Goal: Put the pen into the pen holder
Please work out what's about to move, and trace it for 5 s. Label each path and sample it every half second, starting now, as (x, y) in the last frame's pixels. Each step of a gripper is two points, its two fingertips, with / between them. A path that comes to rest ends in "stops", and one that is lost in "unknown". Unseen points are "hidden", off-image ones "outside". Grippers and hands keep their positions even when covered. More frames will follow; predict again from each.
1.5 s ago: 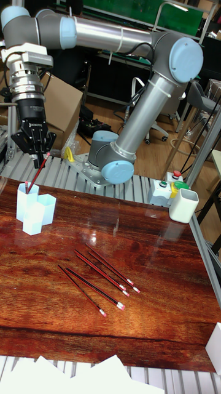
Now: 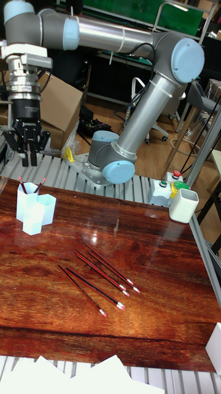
black two-finger gripper: (25, 166)/(34, 165) (32, 159)/(39, 159) (39, 152)/(43, 153) (42, 146)/(45, 147) (36, 138)/(39, 139) (35, 134)/(41, 135) (37, 137)/(48, 138) (37, 146)/(44, 147) (38, 156)/(41, 157) (34, 162)/(37, 162) (28, 168)/(30, 168)

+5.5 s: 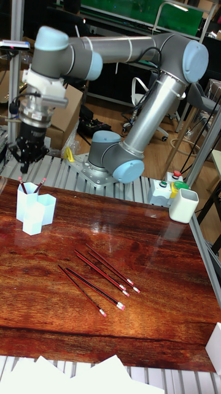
red pencil with pink eraser: (34, 196) (34, 196) (34, 196) (35, 198) (37, 201) (39, 204) stops
red pencil with pink eraser: (27, 197) (27, 198) (27, 198) (29, 201) (31, 204) (34, 208) stops
light blue hexagonal pen holder: (35, 209) (35, 209) (35, 209) (36, 211) (38, 214) (40, 217) stops
black two-finger gripper: (23, 172)/(26, 173) (25, 181)/(27, 182) (27, 190)/(29, 190) (28, 192)/(30, 192) (29, 194)/(32, 194) (30, 196)/(33, 196) (29, 183)/(31, 183) (33, 171)/(36, 172) (47, 166)/(50, 167) (53, 169)/(56, 169) (59, 174)/(62, 174)

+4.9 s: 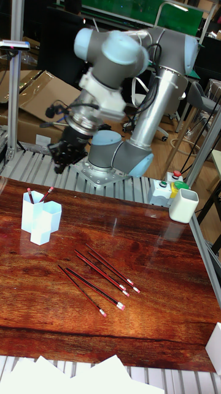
black two-finger gripper: (57, 172)/(60, 173) (67, 178)/(70, 179) (77, 184)/(80, 185) (79, 180)/(82, 181) (75, 171)/(78, 172) (71, 162)/(74, 163) (69, 157)/(72, 158) (69, 154)/(72, 155) (70, 155)/(73, 156) (71, 157)/(74, 158) (72, 156)/(75, 156)

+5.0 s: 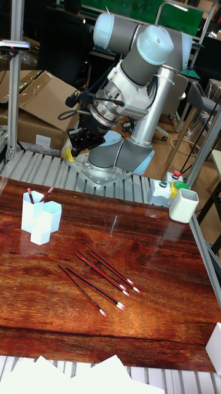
black two-finger gripper: (72, 156)/(75, 156) (83, 172)/(86, 173) (94, 188)/(96, 189) (104, 205)/(106, 206) (111, 220)/(113, 222) (118, 236)/(120, 238) (122, 243)/(124, 245) (121, 236)/(123, 239) (120, 230)/(122, 233) (120, 241)/(122, 244) (119, 252)/(122, 255)

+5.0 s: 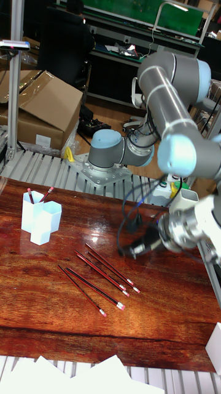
red pencil with pink eraser: (110, 264) (110, 264) (110, 264) (110, 264) (111, 263) (114, 261) (114, 261) (114, 260) (115, 260) (116, 259) (117, 257)
black two-finger gripper: (119, 252)/(122, 255) (118, 269)/(120, 271) (118, 275)/(120, 277) (118, 273)/(120, 276) (120, 272)/(122, 275) (123, 271)/(125, 273) (123, 270)/(124, 273) (123, 269)/(124, 273) (123, 268)/(125, 272) (124, 267)/(125, 271) (125, 266)/(126, 269)

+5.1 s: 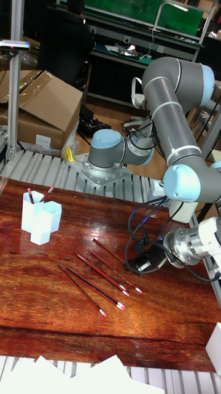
red pencil with pink eraser: (117, 257) (118, 257) (118, 257) (119, 256) (121, 254) (123, 252) (122, 243) (121, 234) (120, 225) (112, 215) (102, 202)
black two-finger gripper: (125, 266)/(126, 269) (125, 264)/(126, 268) (125, 262)/(125, 266) (126, 260)/(126, 264) (128, 257)/(129, 261) (131, 256)/(131, 259) (129, 246)/(130, 250) (128, 237)/(128, 241) (126, 228)/(127, 231) (118, 218)/(119, 221) (108, 204)/(109, 207)

